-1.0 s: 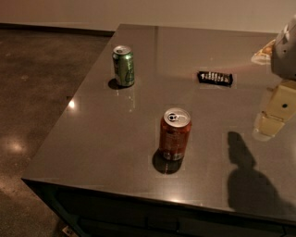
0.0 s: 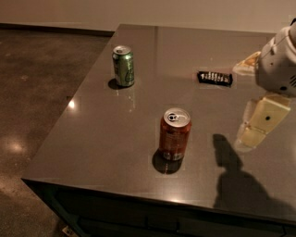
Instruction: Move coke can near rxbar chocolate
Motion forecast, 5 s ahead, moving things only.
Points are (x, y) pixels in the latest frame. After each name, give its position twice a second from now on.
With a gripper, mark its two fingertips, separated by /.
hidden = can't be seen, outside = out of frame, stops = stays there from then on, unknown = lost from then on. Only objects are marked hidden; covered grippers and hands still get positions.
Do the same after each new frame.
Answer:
red coke can: (175, 134) (175, 134) (175, 134) (175, 134) (175, 134) (174, 135) (173, 136) (178, 117) (191, 93) (206, 78) (216, 73)
robot gripper with tan fingers: (241, 148)/(234, 69) (222, 157)/(217, 79) (205, 162)/(202, 87) (192, 165)/(191, 91) (182, 164)/(182, 95) (173, 158)/(175, 102) (166, 144)/(169, 113) (170, 123)/(176, 95) (182, 97)/(190, 72) (197, 80)/(204, 59) (206, 73)/(213, 56)

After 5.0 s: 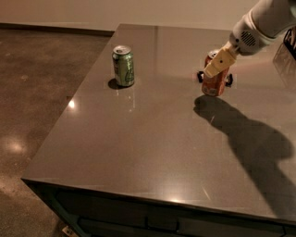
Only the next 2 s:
robot gripper with tan fingers: (206, 73)/(213, 56) (208, 74)/(214, 57) (209, 75)/(215, 58) (208, 76)/(216, 58) (203, 80)/(219, 56)

